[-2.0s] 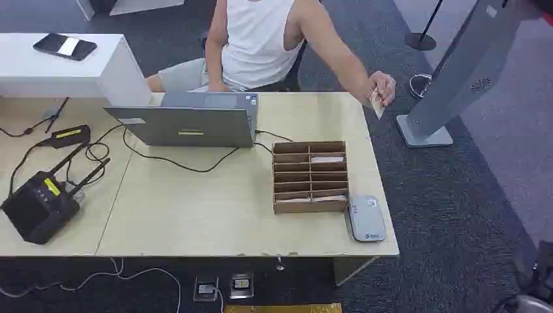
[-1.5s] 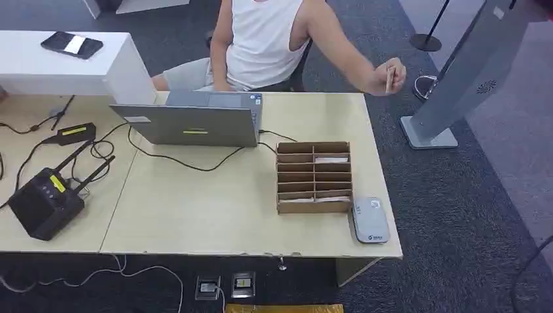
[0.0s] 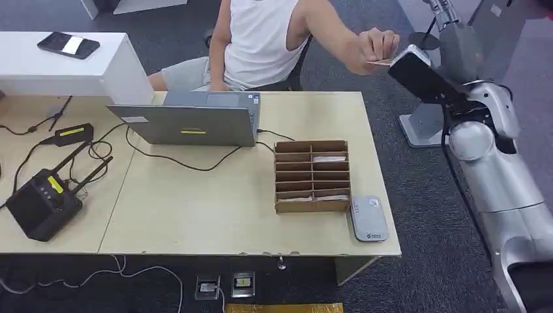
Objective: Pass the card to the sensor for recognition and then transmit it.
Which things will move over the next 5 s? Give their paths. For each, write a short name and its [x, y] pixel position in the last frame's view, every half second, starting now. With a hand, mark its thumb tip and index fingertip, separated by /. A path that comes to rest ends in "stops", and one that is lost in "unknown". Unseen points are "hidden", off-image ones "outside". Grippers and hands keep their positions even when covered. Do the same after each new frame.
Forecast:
beige printed card: [380, 63] [382, 64] [386, 78] [369, 149] [367, 176] [364, 187] [360, 198] [365, 202] [370, 201] [371, 189] [363, 145]
human hand on the left: [372, 60]/[379, 57] [369, 67]/[377, 63] [328, 118]/[340, 122] [336, 143]/[348, 156] [337, 143]/[349, 158] [337, 143]/[349, 159] [337, 143]/[349, 159] [337, 143]/[349, 159] [337, 143]/[349, 159] [338, 139]/[349, 154] [345, 120]/[346, 131]
right robot hand: [406, 63]/[427, 2] [389, 63]/[391, 53] [387, 80]/[388, 69] [375, 147]/[374, 135] [371, 173]/[372, 163] [367, 183]/[369, 174] [364, 194]/[365, 185] [369, 199]/[370, 189] [376, 200]/[376, 191] [376, 187]/[377, 177] [369, 143]/[370, 131]

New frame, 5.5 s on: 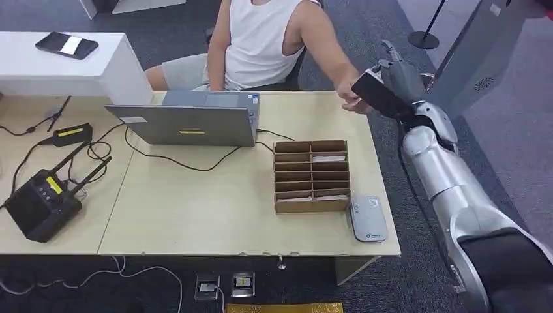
beige printed card: [356, 101] [315, 99] [283, 119] [280, 124] stops
human hand on the left: [353, 100]/[344, 107] [317, 95]/[308, 107] [291, 114]/[294, 122] [288, 118]/[292, 126] [284, 121]/[292, 130] stops
right robot hand: [362, 98]/[364, 85] [355, 98]/[373, 55] [354, 110]/[381, 61] [353, 148]/[372, 97] [347, 181]/[358, 128] [342, 202]/[345, 147] [335, 215]/[332, 162] [326, 221]/[320, 169] [322, 221]/[317, 169] stops

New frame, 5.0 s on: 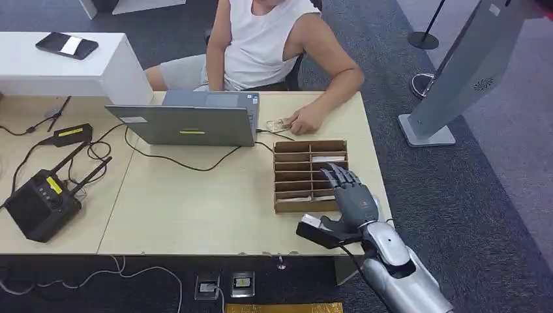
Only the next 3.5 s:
pale printed card: [331, 198] [331, 198] [331, 199] [333, 191] [346, 141] [364, 79] [355, 101] [345, 123]
human hand on the left: [285, 122]/[292, 130] [285, 122]/[292, 130] [286, 122]/[292, 130] [285, 122]/[292, 130] [287, 116]/[295, 125] [304, 96]/[313, 111] [322, 103]/[329, 117] [340, 111]/[345, 123]
right robot hand: [322, 218]/[321, 169] [325, 210]/[323, 177] [327, 204]/[325, 189] [331, 194]/[329, 187] [349, 146]/[342, 139] [371, 84]/[362, 76] [360, 105]/[353, 96] [348, 126]/[345, 116]

